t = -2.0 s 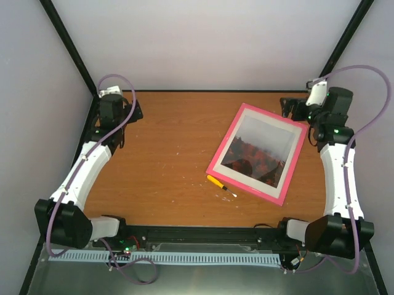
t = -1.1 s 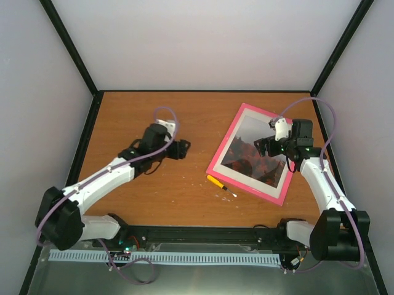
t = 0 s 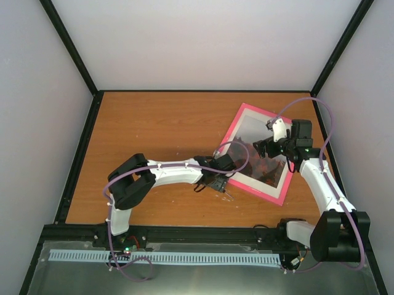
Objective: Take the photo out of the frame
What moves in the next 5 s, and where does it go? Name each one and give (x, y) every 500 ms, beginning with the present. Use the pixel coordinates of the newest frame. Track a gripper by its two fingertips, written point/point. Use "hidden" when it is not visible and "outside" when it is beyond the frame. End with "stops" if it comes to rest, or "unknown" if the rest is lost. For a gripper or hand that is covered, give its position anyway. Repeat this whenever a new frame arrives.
yellow-handled screwdriver: (219, 187) (205, 200) (200, 207) (196, 210) (194, 211) (191, 204) (172, 172) (130, 165) (128, 168) stops
robot's left gripper: (205, 174)/(221, 183) (188, 180)/(206, 187) (201, 194)/(208, 206) (204, 202)/(206, 215) (198, 207)/(199, 216) (197, 205)/(197, 209) (166, 164)/(169, 165) (127, 164)/(130, 163) (123, 168)/(128, 166) (129, 146)/(140, 142) (191, 142)/(201, 143)
robot's right gripper: (254, 144)/(274, 136) (253, 145)/(273, 136) (251, 147)/(270, 137) (251, 148)/(269, 139) (251, 149)/(269, 140) (250, 150)/(269, 140) (250, 150)/(268, 141) (249, 151)/(267, 142) (249, 152)/(267, 143) (255, 145)/(275, 137) (285, 152)/(303, 151)

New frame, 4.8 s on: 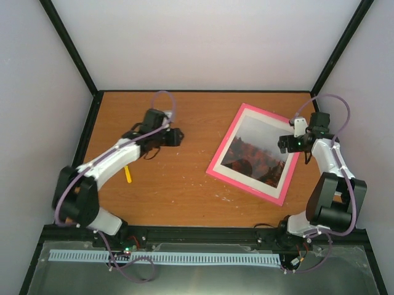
pink picture frame: (260, 151) (260, 151) (252, 150) (234, 152) (230, 155) (228, 156) (228, 156) (228, 156) (228, 156) (228, 156) (228, 151)
robot's left gripper: (172, 136)/(184, 136) (200, 142)/(210, 144) (208, 148)/(217, 149) (194, 163)/(202, 164) (174, 151)/(193, 156) (160, 140)/(181, 145) (156, 144)/(177, 151) (161, 145)/(176, 153) (169, 146)/(181, 155) (172, 148)/(182, 157) (189, 167)/(195, 180)
robot's right gripper: (279, 145)/(299, 142) (287, 157)/(302, 158) (283, 158)/(291, 159) (263, 154)/(271, 153) (257, 151)/(268, 145) (230, 184)/(239, 163) (227, 197)/(228, 182) (227, 199)/(227, 188) (228, 199)/(228, 191) (229, 198)/(229, 194) (226, 187)/(226, 184)

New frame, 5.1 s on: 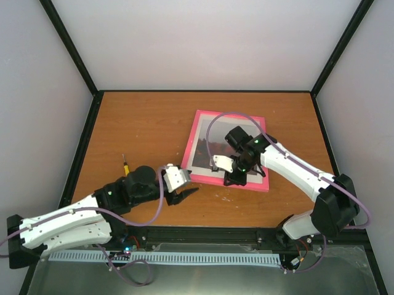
pink picture frame: (228, 150) (228, 149) (229, 151) (228, 151) (223, 152) (213, 150) (205, 148) (203, 146) stops
robot's left gripper: (192, 172)/(198, 188) (205, 178)/(208, 194) (215, 176)/(215, 187) (220, 179)/(220, 184) (215, 173)/(215, 179) (202, 164)/(203, 170) (198, 154)/(200, 161) (198, 146)/(200, 153) (190, 133)/(193, 139) (195, 128)/(198, 134) (195, 124)/(197, 130)
robot's right gripper: (226, 183)/(226, 180) (226, 182)/(227, 179) (227, 183)/(227, 180) (227, 184)/(228, 180) (229, 161)/(233, 141) (241, 150)/(247, 130) (252, 154)/(260, 133) (252, 145)/(263, 124) (256, 137)/(265, 120) (240, 131)/(241, 116) (239, 131)/(239, 125)

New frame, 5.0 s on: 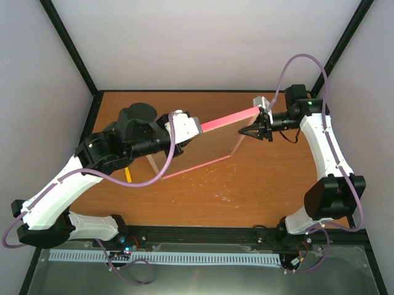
pink picture frame: (200, 144) (197, 147) (202, 132) (208, 147) (210, 159) (212, 163) (212, 163) (213, 163) (216, 164) stops
robot's left gripper: (195, 124)/(197, 131) (159, 83)/(184, 107) (140, 117)/(167, 128) (150, 143)/(173, 147) (156, 158)/(177, 159) (159, 167)/(180, 168) (157, 168)/(178, 167) (159, 172)/(176, 169) (175, 179)/(187, 178) (144, 163)/(162, 157) (125, 162)/(135, 157)
robot's right gripper: (239, 132)/(239, 124) (239, 133)/(239, 127) (242, 117)/(243, 114) (246, 131)/(248, 132) (245, 142)/(247, 144) (246, 144)/(249, 147) (255, 143)/(263, 145) (255, 141)/(263, 140) (253, 146)/(260, 143) stops

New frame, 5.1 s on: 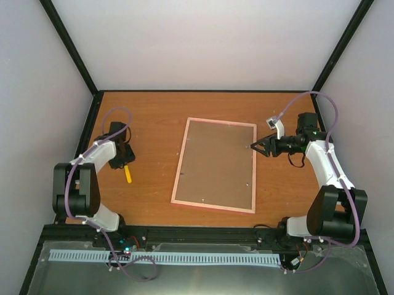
yellow-handled screwdriver: (127, 170) (127, 170) (137, 161) (151, 150) (178, 135) (185, 133) (186, 132) (195, 137) (205, 162) (207, 167) (205, 176)
robot's left gripper: (119, 163)/(128, 159) (122, 167)/(130, 164) (124, 168)/(128, 167) (148, 148)/(151, 147) (179, 131)/(181, 132) (186, 131)/(188, 132) (186, 129)/(188, 130) (178, 135)/(188, 140) (180, 146)/(190, 158) (202, 168)/(205, 183) (206, 173)/(206, 183)
robot's right gripper: (252, 146)/(258, 143) (251, 147)/(256, 143) (251, 148)/(256, 145) (250, 147)/(256, 144) (206, 150)/(210, 141) (191, 152)/(194, 144) (191, 151)/(191, 148) (202, 155)/(202, 153) (216, 176)/(217, 174) (220, 179)/(221, 176) (222, 186)/(223, 184)

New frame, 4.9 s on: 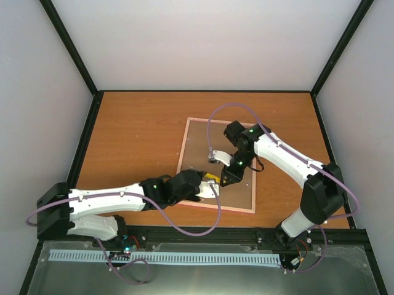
yellow-handled screwdriver: (206, 175) (204, 179) (203, 181) (204, 167) (204, 158) (205, 157) (206, 157) (211, 154) (224, 159) (220, 179) (211, 187)
robot's left gripper: (205, 172)/(206, 183) (206, 172)/(206, 182) (204, 176)/(204, 181) (203, 165)/(205, 169) (208, 156)/(209, 159) (211, 160)/(213, 163) (210, 158)/(212, 161) (210, 156)/(212, 161) (187, 143)/(201, 148) (171, 175)/(184, 174) (170, 184)/(180, 183)
robot's right gripper: (222, 185)/(223, 183) (223, 189)/(223, 187) (222, 189)/(222, 186) (218, 169)/(220, 156) (218, 162)/(220, 142) (209, 160)/(209, 145) (209, 158)/(209, 150) (209, 154)/(209, 152) (230, 156)/(231, 154) (219, 180)/(220, 178) (209, 186)/(210, 183)

